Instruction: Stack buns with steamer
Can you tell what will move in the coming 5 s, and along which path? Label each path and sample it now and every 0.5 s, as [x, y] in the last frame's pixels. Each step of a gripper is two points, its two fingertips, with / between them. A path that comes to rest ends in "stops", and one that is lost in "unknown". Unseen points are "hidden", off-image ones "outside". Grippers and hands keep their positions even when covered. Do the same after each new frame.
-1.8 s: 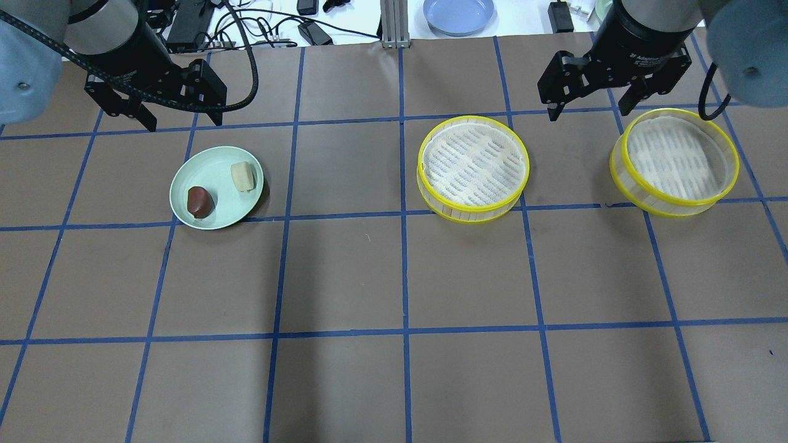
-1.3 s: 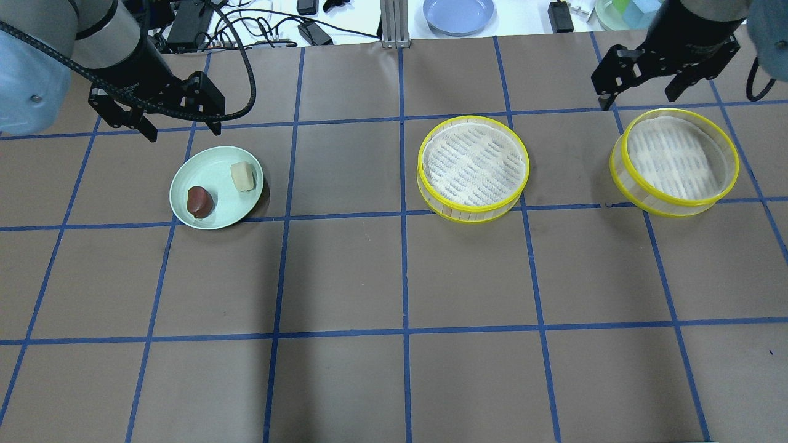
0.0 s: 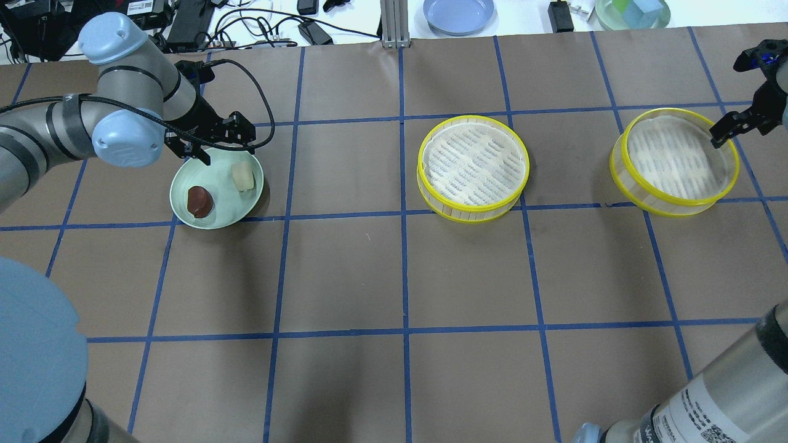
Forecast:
white bun: [243, 176] [242, 176] [241, 178] [256, 164] [327, 130] [404, 132] [437, 158] [442, 162] [443, 162] [466, 177] [459, 179]
yellow-rimmed steamer tray: [675, 162] [675, 162] [678, 163] [676, 169] [678, 157] [672, 148] [659, 144] [645, 139] [630, 134] [605, 132] [548, 131]
robot's left gripper: [210, 162]/[251, 152] [222, 175]/[259, 165] [229, 178]/[251, 173] [243, 160]/[247, 159] [312, 125]/[315, 122] [399, 127]/[401, 124] [434, 153]/[437, 151] [440, 167]/[453, 156] [429, 171]/[461, 141] [427, 162]/[460, 130] [330, 127]/[367, 100]
robot's right gripper: [716, 144]/[760, 132] [716, 162]/[755, 152] [717, 165]/[733, 161] [720, 156]/[725, 155] [725, 145]/[729, 144] [720, 138]/[724, 138] [708, 133]/[712, 133] [697, 128]/[701, 128] [682, 126]/[687, 126] [666, 126]/[671, 126] [611, 125]/[615, 125]

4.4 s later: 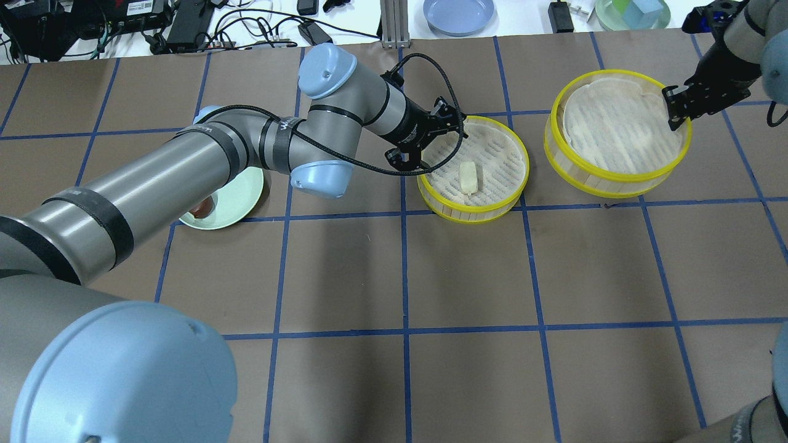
brown bun: [199, 202] [199, 202] [199, 202] [199, 202] [199, 202] [201, 202] [211, 193] [238, 166] [264, 139] [328, 116] [406, 119]
yellow-rimmed steamer tray: [618, 133] [561, 131] [504, 129] [478, 136] [475, 140] [475, 147] [475, 152] stops
robot's left gripper: [430, 167]/[462, 136] [361, 134]/[396, 105] [230, 123]/[272, 107] [172, 169]/[214, 160] [182, 195]/[221, 187] [191, 202]/[220, 196] [204, 196]/[209, 194] [201, 166]/[207, 164] [241, 135]/[245, 132] [324, 109]/[327, 105] [405, 115]/[407, 111]
robot's right gripper: [671, 126]/[676, 126] [628, 126]/[633, 125] [558, 127]/[563, 127] [529, 136]/[533, 137] [527, 139]/[531, 139] [527, 147]/[531, 147] [526, 152]/[531, 152] [527, 157]/[531, 157] [525, 136]/[559, 137] [552, 88]/[615, 87] [551, 86]/[622, 82]

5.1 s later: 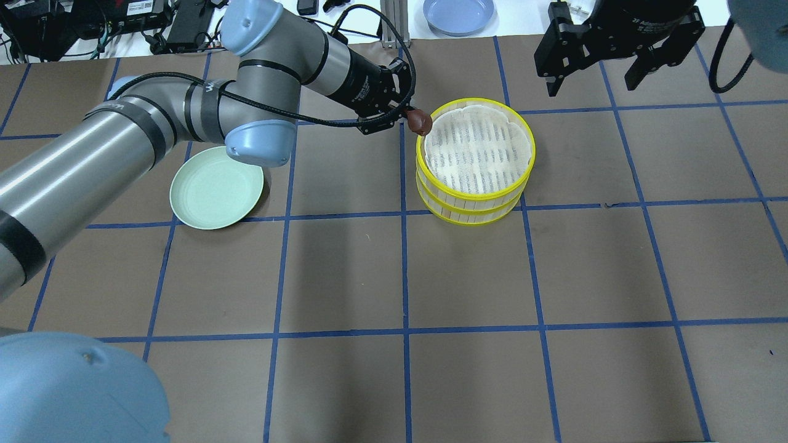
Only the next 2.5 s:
brown bun: [419, 122] [438, 146] [437, 159] stops
robot's left gripper: [413, 118]/[416, 113] [437, 142]/[446, 130] [429, 153]/[456, 115] [418, 140]/[448, 100] [320, 128]/[360, 99] [206, 126]/[257, 108]
robot's right gripper: [552, 90]/[623, 85] [551, 109]/[622, 105] stops

